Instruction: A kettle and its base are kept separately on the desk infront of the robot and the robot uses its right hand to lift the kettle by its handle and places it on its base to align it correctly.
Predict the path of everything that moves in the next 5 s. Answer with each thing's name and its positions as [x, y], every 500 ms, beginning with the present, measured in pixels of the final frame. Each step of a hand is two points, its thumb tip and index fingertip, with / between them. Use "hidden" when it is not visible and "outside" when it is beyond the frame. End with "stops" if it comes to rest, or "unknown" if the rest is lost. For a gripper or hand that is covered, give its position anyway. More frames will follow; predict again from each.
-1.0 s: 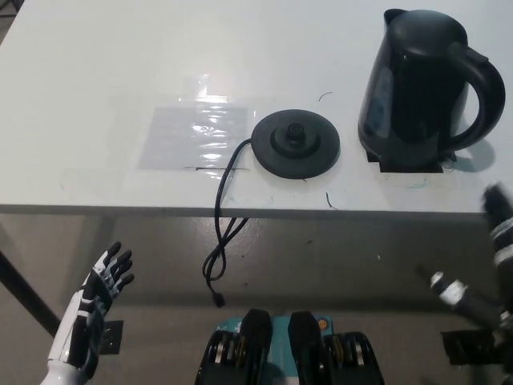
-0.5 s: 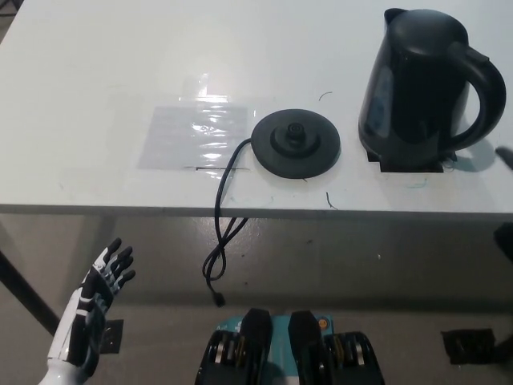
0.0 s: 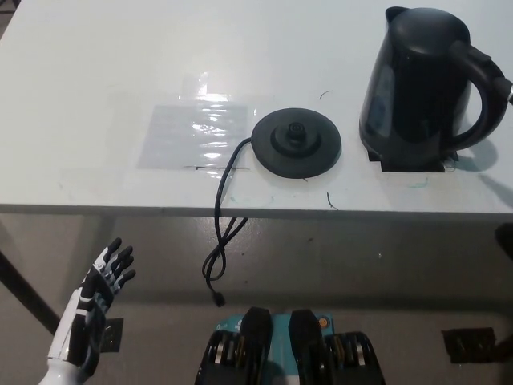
black electric kettle: [425, 88] [425, 88] [425, 88] [425, 88] [442, 91] [458, 93] [458, 75] [438, 33] [384, 26] [332, 32] [312, 53]
right robot hand: [495, 83]/[511, 24] [459, 87]/[511, 22] [452, 106]/[509, 42] [468, 109]/[511, 50] [496, 83]/[511, 39] [511, 77]/[511, 33] [511, 54]/[511, 7] [508, 13]/[511, 1] [456, 4]/[471, 0] [398, 6]/[421, 0] [372, 23]/[402, 0]

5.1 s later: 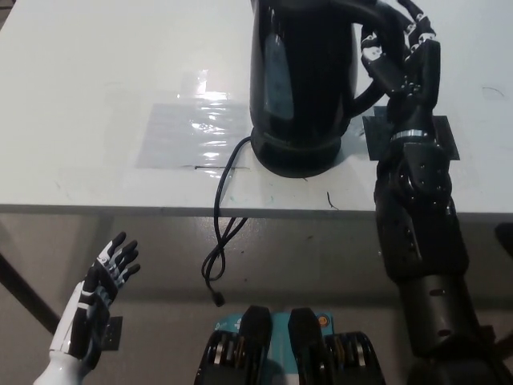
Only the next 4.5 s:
black electric kettle: [309, 58] [307, 74] [306, 75] [300, 87] [306, 94] [304, 92] [304, 91] [304, 91] [304, 91] [297, 93]
left robot hand: [119, 252]/[124, 233] [118, 249]/[122, 230] [119, 246]/[123, 228] [118, 242]/[123, 224] [117, 241]/[122, 223] [117, 241]/[122, 223] [117, 239]/[121, 220] [116, 236]/[120, 218] [116, 234]/[121, 216] [116, 233]/[120, 214]
right robot hand: [369, 27]/[399, 0] [359, 43]/[391, 11] [358, 45]/[387, 13] [350, 63]/[367, 31] [365, 84]/[394, 39] [353, 102]/[391, 46] [349, 99]/[391, 36] [399, 79]/[451, 8] [452, 114]/[504, 52] [454, 240]/[511, 165]

